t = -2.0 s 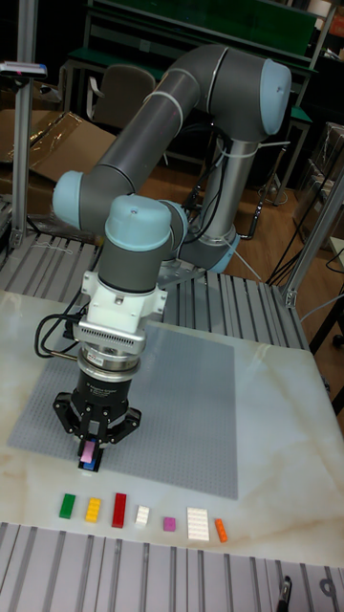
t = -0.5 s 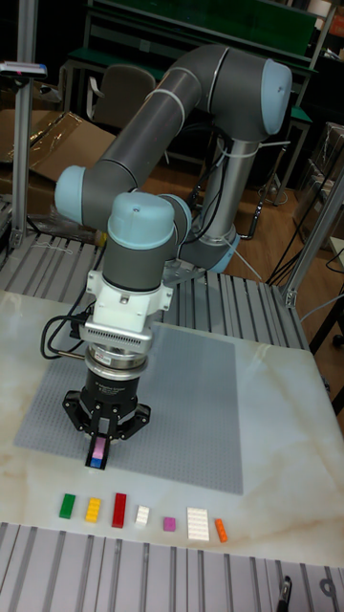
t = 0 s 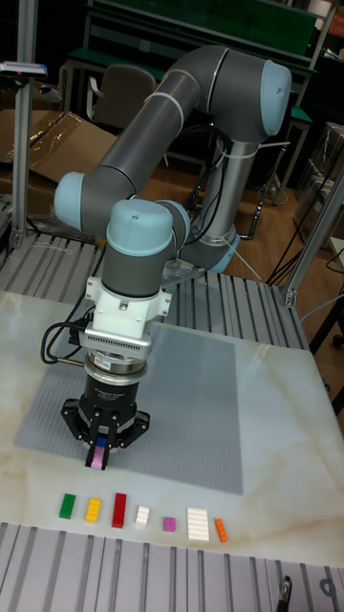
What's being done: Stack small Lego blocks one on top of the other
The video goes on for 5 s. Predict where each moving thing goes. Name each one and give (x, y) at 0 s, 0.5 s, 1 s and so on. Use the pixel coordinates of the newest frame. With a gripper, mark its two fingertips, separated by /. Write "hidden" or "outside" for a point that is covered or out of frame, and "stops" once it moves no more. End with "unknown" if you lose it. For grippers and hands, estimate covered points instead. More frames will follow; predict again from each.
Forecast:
pink Lego brick: (98, 458) (96, 455) (97, 454) (100, 454) (100, 455) (99, 457) (98, 460) (95, 465) (92, 471) (90, 476) (95, 482)
blue Lego brick: (99, 452) (98, 449) (99, 449) (101, 448) (102, 448) (101, 449) (100, 450) (97, 455) (94, 461) (92, 466) (97, 472)
black Lego plate: (99, 452) (98, 449) (99, 449) (101, 448) (102, 449) (101, 450) (100, 450) (97, 455) (94, 461) (92, 466) (97, 472)
gray Lego baseplate: (142, 400) (141, 398) (141, 398) (142, 397) (142, 397) (142, 398) (141, 398) (140, 403) (137, 410) (135, 415) (142, 421)
robot gripper: (89, 462)/(105, 465) (88, 460)/(103, 462) (89, 459)/(104, 462) (92, 459)/(107, 462) (92, 460)/(107, 463) (91, 462)/(106, 465) (90, 464)/(105, 467) (87, 469)/(102, 472) (84, 475)/(100, 478) (81, 480)/(97, 483) (86, 486)/(102, 490)

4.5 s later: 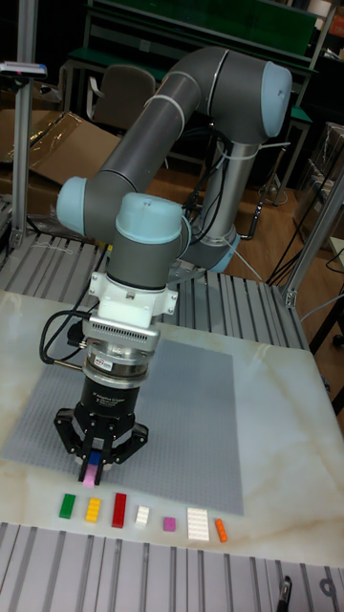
pink Lego brick: (90, 476) (95, 482) (99, 489) (97, 485) (95, 482) (93, 479) (91, 475) (89, 470) (88, 467) stops
blue Lego brick: (92, 466) (97, 472) (102, 478) (96, 477) (90, 476) (85, 476) stops
black Lego plate: (92, 466) (97, 472) (102, 478) (97, 477) (91, 476) (87, 475) stops
gray Lego baseplate: (135, 415) (142, 421) (149, 426) (147, 425) (144, 424) stops
small white Lego brick: (142, 515) (142, 515) (142, 515) (153, 521) (164, 527) (173, 531) stops
magenta square Lego brick: (169, 524) (169, 524) (169, 524) (176, 528) (182, 533) (188, 537) stops
robot gripper: (81, 480)/(97, 483) (86, 486)/(102, 490) (91, 493)/(107, 496) (89, 489)/(105, 493) (87, 485)/(102, 489) (85, 482)/(101, 486) (83, 478)/(98, 482) (81, 475)/(96, 478) (79, 471)/(95, 475) (78, 469)/(93, 473) (77, 469)/(92, 473)

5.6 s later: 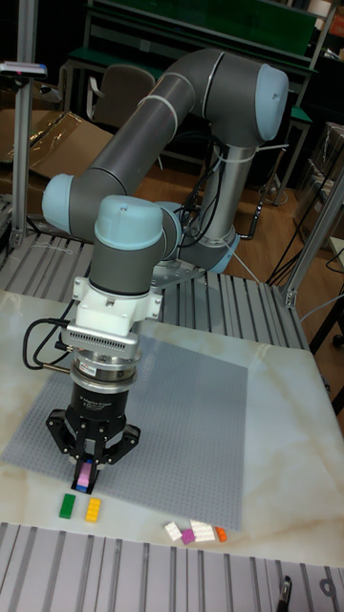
pink Lego brick: (84, 475) (85, 473) (85, 471) (85, 466) (86, 464) (86, 463) (86, 463) (85, 468) (86, 470) (86, 471) (85, 473)
robot gripper: (76, 478)/(91, 482) (76, 476)/(92, 480) (76, 474)/(92, 478) (77, 468)/(93, 472) (77, 466)/(93, 470) (77, 465)/(93, 469) (77, 466)/(93, 470) (77, 471)/(92, 474) (78, 473)/(93, 477) (77, 475)/(93, 479) (76, 477)/(92, 480)

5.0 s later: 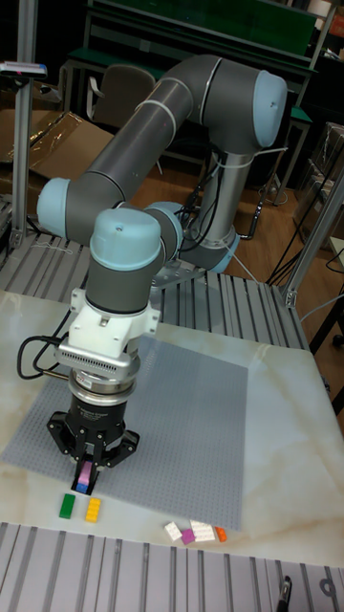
pink Lego brick: (85, 473) (83, 470) (81, 467) (80, 465) (80, 465) (79, 466) (79, 466) hidden hidden hidden hidden
blue Lego brick: (85, 477) (83, 474) (81, 471) stops
black Lego plate: (87, 475) (84, 473) (82, 470) stops
gray Lego baseplate: (141, 424) (138, 421) (135, 418) (132, 416) stops
robot gripper: (76, 477)/(92, 480) (72, 473)/(95, 478) (67, 469)/(98, 475) (63, 467)/(99, 474) (63, 475)/(92, 481) (62, 483)/(86, 488) (62, 491)/(80, 495) (60, 499)/(78, 503) (57, 507)/(76, 511) (56, 511)/(75, 515) (57, 508)/(75, 512)

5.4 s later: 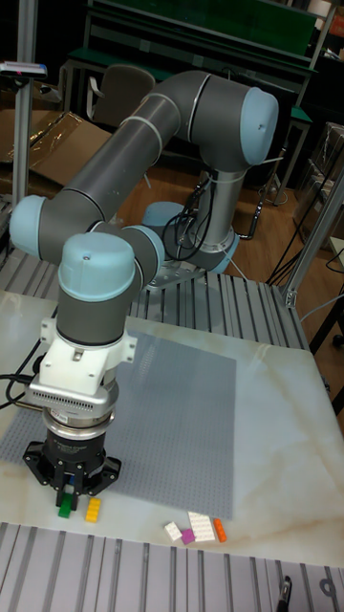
green Lego brick: (66, 506) (67, 495) (68, 484) (69, 473) (77, 466) (79, 464) (80, 462) stops
robot gripper: (58, 506)/(74, 509) (59, 495)/(75, 499) (61, 484)/(76, 488) (62, 473)/(77, 477) (70, 466)/(85, 470) (72, 463)/(87, 467) stops

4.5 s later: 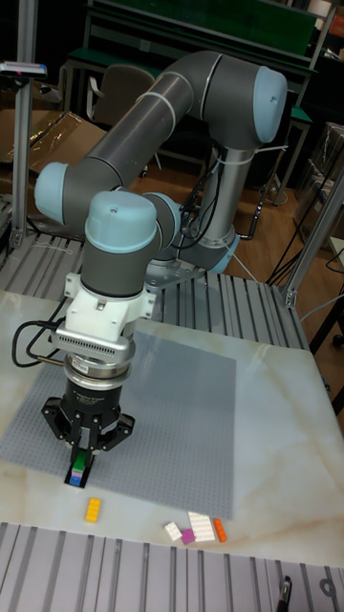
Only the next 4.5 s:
blue Lego brick: (79, 469) (79, 470) (79, 470) (78, 470) (78, 470) (77, 468) (75, 463) stops
black Lego plate: (81, 468) (80, 469) (80, 469) (79, 469) (79, 469) (78, 467) (76, 462) stops
gray Lego baseplate: (132, 416) (132, 416) (132, 416) (131, 416) (130, 415) (128, 413) (124, 409) stops
robot gripper: (73, 460)/(88, 464) (73, 462)/(88, 465) (73, 463)/(89, 467) (72, 464)/(87, 468) (71, 466)/(86, 470) (69, 463)/(86, 467) (66, 455)/(87, 458) (69, 457)/(86, 460) (73, 462)/(84, 464) (76, 467)/(82, 468)

